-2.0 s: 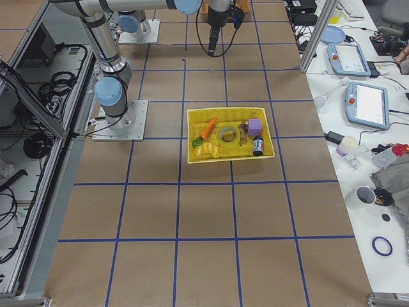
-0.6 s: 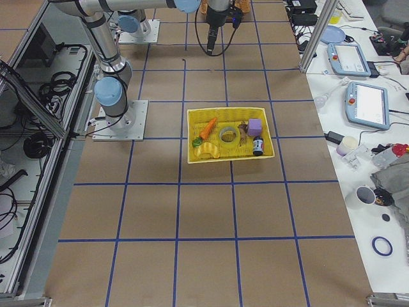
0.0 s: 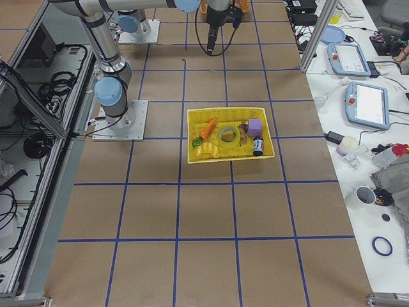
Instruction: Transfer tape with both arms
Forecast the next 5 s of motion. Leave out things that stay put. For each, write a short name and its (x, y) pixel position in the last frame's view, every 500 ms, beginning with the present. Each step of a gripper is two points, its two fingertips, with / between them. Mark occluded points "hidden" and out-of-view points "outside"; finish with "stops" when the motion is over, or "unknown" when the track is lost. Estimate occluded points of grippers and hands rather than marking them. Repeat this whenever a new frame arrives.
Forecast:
yellow tape roll: (229, 137) (229, 137) (229, 137) (229, 137) (229, 137) (229, 137) (229, 137) (230, 136) (230, 127) (230, 109) (229, 91)
robot's right gripper: (212, 42)/(209, 55) (212, 42)/(209, 55) (214, 49)/(212, 62) (225, 68)/(221, 82) (234, 97)/(230, 111) (234, 116)/(228, 129) (235, 120)/(228, 133) (234, 123)/(229, 133) (233, 127)/(231, 130) (235, 115)/(234, 118) (234, 84)/(233, 87)

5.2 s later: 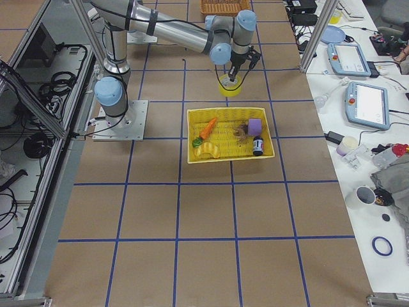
yellow tape roll: (229, 86) (219, 69) (211, 62) (206, 60) stops
robot's left gripper: outside/(220, 1) outside/(220, 1) outside/(220, 1) outside/(220, 1) outside/(220, 1) outside/(221, 1) outside/(220, 1) (217, 6)/(217, 12) (211, 28)/(210, 35) (209, 39)/(208, 46) (210, 48)/(209, 55)
robot's right gripper: (233, 76)/(231, 78) (223, 60)/(221, 62) (216, 55)/(214, 57) (212, 54)/(210, 56) (209, 53)/(207, 55) (215, 47)/(208, 56) (225, 50)/(218, 60) (233, 64)/(228, 76) (230, 64)/(227, 77) (228, 53)/(225, 66) (226, 47)/(224, 61)

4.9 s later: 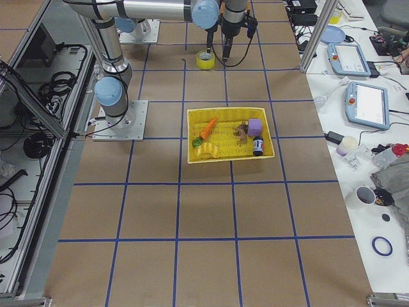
yellow tape roll: (205, 60) (205, 60) (209, 45) (213, 28) (216, 17) hidden hidden hidden hidden hidden (224, 8)
robot's left gripper: (210, 46)/(209, 53) (209, 53)/(208, 58) (210, 52)/(209, 53) (217, 31)/(217, 33) (220, 5)/(219, 7) outside outside (223, 6)/(222, 8) outside/(226, 1) outside outside

